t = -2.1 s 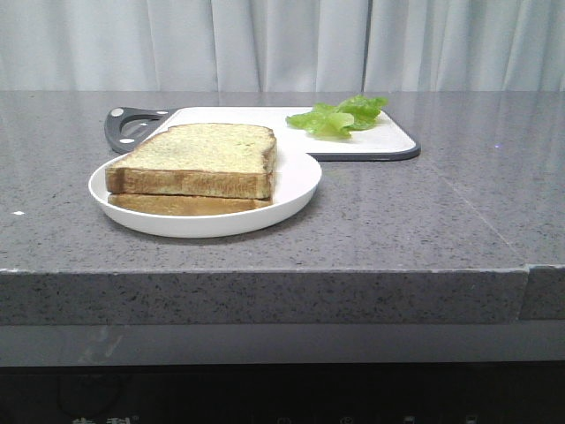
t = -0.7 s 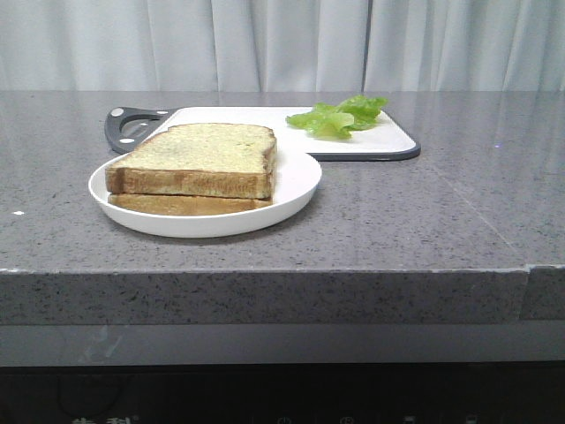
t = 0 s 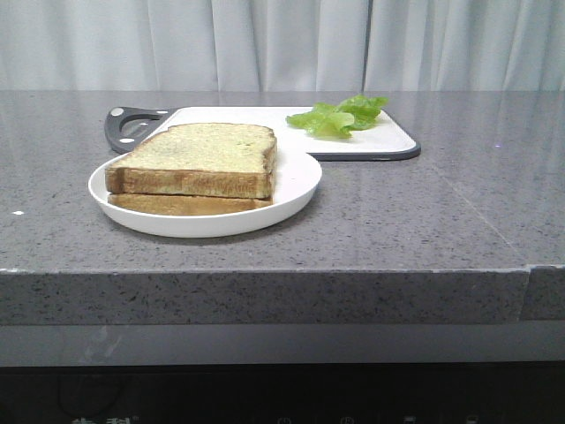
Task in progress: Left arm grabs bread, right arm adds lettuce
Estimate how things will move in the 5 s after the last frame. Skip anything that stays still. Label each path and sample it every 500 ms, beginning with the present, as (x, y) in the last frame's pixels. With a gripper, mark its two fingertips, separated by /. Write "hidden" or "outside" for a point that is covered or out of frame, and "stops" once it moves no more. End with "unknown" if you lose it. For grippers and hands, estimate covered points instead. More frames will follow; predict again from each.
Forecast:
bread slice: (194, 161) (194, 161) (194, 161) (194, 161) (194, 161) (194, 159) (137, 80) (30, 53) (3, 44) stops
robot's left gripper: outside outside (14, 83)/(65, 64) (131, 134)/(170, 118) (149, 161)/(183, 148) (165, 154)/(172, 152) (131, 51)/(135, 49) outside outside stops
robot's right gripper: outside outside outside outside outside outside outside outside outside (431, 25)/(478, 48) (375, 68)/(411, 87)

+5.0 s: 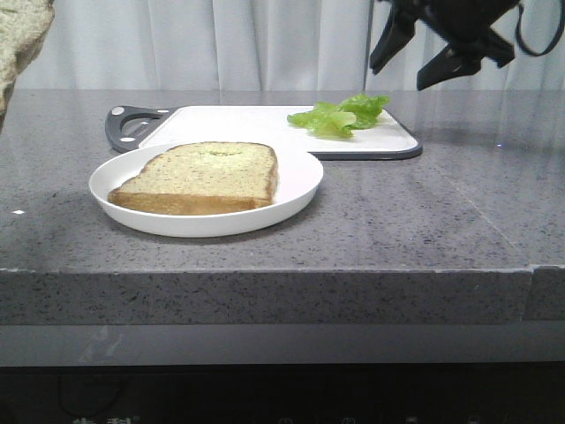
bread slice: (2, 42) (2, 42) (2, 42) (2, 42) (2, 42) (2, 42) (2, 42) (2, 42) (5, 42) (68, 47) (164, 62)
green lettuce leaf: (338, 117) (336, 117) (315, 116) (267, 95) (220, 75) (187, 122) (211, 152) (217, 156) stops
robot's left gripper: outside outside outside outside outside outside outside outside outside outside (121, 37)/(123, 33)
robot's right gripper: (375, 68)/(412, 86) (343, 100)/(375, 117) (345, 108)/(347, 109) (355, 3)/(357, 5) (284, 20)/(286, 24) (247, 108)/(250, 111) (250, 116)/(275, 135) (314, 34)/(352, 54) (533, 31)/outside outside outside

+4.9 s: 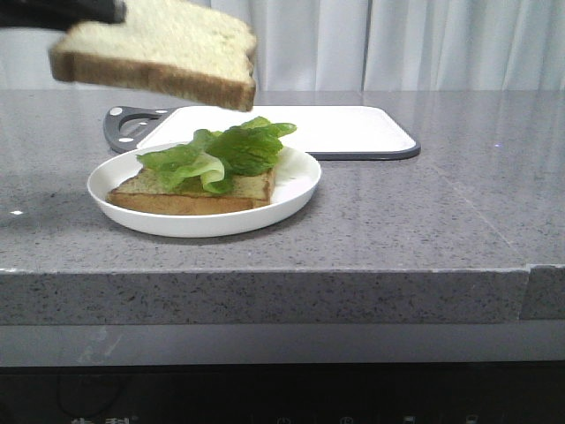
bread slice: (157, 53) (189, 103) (195, 125) (195, 130) (194, 135) stops
robot's left gripper: (109, 20)/(111, 16) (152, 88)/(154, 85) (145, 122)/(162, 83) (15, 59)/(43, 25) outside outside outside outside outside outside outside

